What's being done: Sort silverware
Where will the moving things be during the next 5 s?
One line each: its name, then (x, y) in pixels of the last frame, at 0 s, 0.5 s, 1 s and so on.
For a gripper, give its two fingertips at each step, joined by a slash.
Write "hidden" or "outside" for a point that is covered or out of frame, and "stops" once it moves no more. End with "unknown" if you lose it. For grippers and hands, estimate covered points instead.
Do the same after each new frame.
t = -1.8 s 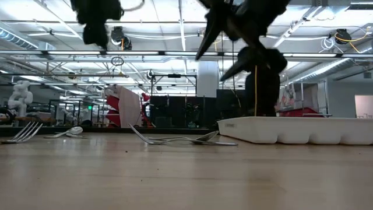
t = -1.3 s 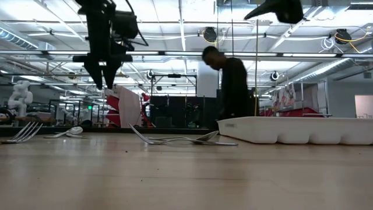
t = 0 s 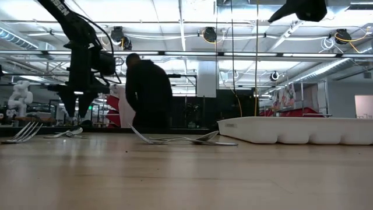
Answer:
silver spoon: (65, 132) (66, 132) (69, 132) (74, 129) (88, 112) (112, 83) (154, 56) (197, 54) (231, 78) (254, 97) (262, 107)
robot's left gripper: (71, 117)/(81, 117) (68, 122)/(80, 123) (67, 136)/(78, 137) (85, 135)/(86, 135) (88, 127)/(88, 127) (118, 91)/(118, 91) (156, 59)/(156, 59) (195, 61)/(196, 61) (234, 75)/(234, 75) (251, 101)/(251, 101) (251, 107)/(251, 107)
robot's right gripper: outside/(269, 21) outside/(265, 19) outside/(264, 18) outside/(264, 18) outside/(264, 18) (266, 5)/(277, 24) outside/(291, 9) outside/(293, 5) outside/(290, 5) stops

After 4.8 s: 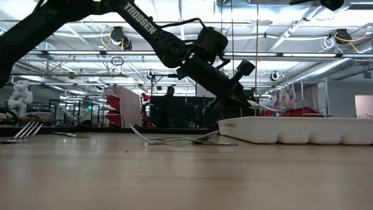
robot's left gripper: (252, 107)/(252, 107) (258, 112)/(259, 111) (260, 122)/(260, 122) (259, 124)/(264, 120) (254, 120)/(260, 114) (239, 85)/(245, 80) (159, 30)/(158, 26) (101, 69)/(98, 68) (66, 102)/(65, 104) (69, 112)/(69, 112) (63, 121)/(63, 121)
robot's right gripper: outside/(289, 3) outside/(289, 4) outside/(289, 3) outside/(289, 2) outside/(289, 1) outside outside/(286, 11) (271, 6)/(277, 22) (244, 9)/(252, 24) (240, 16)/(245, 23) (239, 15)/(242, 19)

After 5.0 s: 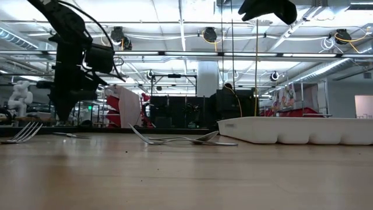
silver table knife: (72, 135) (72, 135) (71, 135) (69, 135) (69, 135) (97, 136) (133, 138) (152, 138) stops
robot's left gripper: (63, 121)/(63, 121) (57, 129)/(57, 129) (61, 136)/(61, 136) (92, 127)/(92, 127) (45, 130)/(45, 130) (54, 133)/(54, 133) (107, 136)/(107, 136) (136, 123)/(136, 123) (106, 78)/(106, 78) (77, 74)/(77, 74) (77, 74)/(77, 74)
robot's right gripper: (239, 15)/(242, 19) (238, 13)/(240, 17) (238, 13)/(241, 18) (238, 13)/(241, 17) (238, 12)/(240, 17) (238, 12)/(240, 17) (238, 12)/(240, 17) (193, 26)/(199, 33) (143, 60)/(152, 65) (128, 108)/(140, 110) (134, 130)/(146, 129)

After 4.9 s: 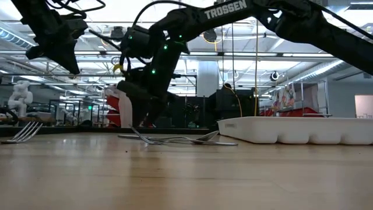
silver table knife: (152, 138) (152, 138) (154, 135) (165, 120) (176, 105) (186, 93) (195, 87) (206, 72) (223, 21) (287, 69) (266, 97)
silver spoon: (187, 138) (187, 138) (189, 138) (196, 138) (204, 138) (209, 138) stops
robot's left gripper: (77, 74)/(77, 74) (77, 74)/(77, 74) (76, 75)/(76, 75) (70, 77)/(70, 77) (70, 77)/(70, 77) (71, 77)/(71, 77) (71, 77)/(71, 77) (67, 85)/(67, 85) (80, 82)/(80, 82) stops
robot's right gripper: (134, 128)/(146, 127) (130, 135)/(143, 135) (141, 161)/(148, 159) (142, 151)/(142, 151) (139, 111)/(139, 111) (201, 89)/(201, 89) (201, 84)/(201, 84) (201, 77)/(201, 77) (221, 23)/(221, 23) (291, 64)/(291, 64) (263, 89)/(263, 89)

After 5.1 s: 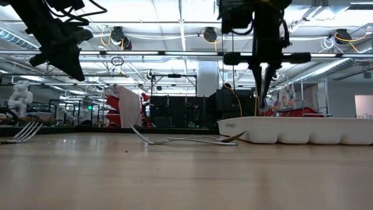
silver table knife: (262, 102) (250, 114) (245, 117) hidden hidden hidden hidden hidden hidden hidden hidden
silver spoon: (209, 138) (209, 138) (209, 138) (209, 138) (209, 138) (209, 138) (209, 138) (209, 138) (209, 138) (205, 125) (199, 74)
robot's right gripper: (263, 96)/(263, 96) (250, 114)/(250, 114) (248, 122)/(248, 122) (250, 123)/(242, 122) (229, 100)/(221, 98) (191, 91)/(195, 95) (198, 142)/(202, 142) (188, 117)/(194, 120) (205, 142)/(210, 141) (207, 141)/(207, 141) (206, 73)/(206, 73)

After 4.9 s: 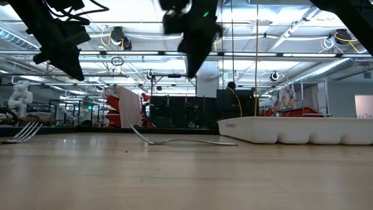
silver spoon: (192, 76) (224, 63) (266, 65) (280, 89) hidden hidden hidden hidden hidden hidden hidden
robot's left gripper: (82, 81)/(83, 80) (82, 81)/(82, 81) (85, 82)/(85, 82) (92, 88)/(92, 88) (91, 94)/(92, 94) (91, 94)/(91, 94) (91, 94)/(91, 94) (91, 95)/(91, 95) (45, 91)/(44, 90) (43, 85)/(42, 82) (43, 104)/(45, 100)
robot's right gripper: (190, 81)/(190, 81) (221, 69)/(221, 69) (283, 55)/(283, 55) (273, 94)/(273, 94) (268, 117)/(268, 117) (270, 132)/(270, 132) (272, 126)/(264, 126) (249, 89)/(240, 87) (242, 48)/(239, 49) (257, 44)/(253, 48) (273, 36)/(264, 43)

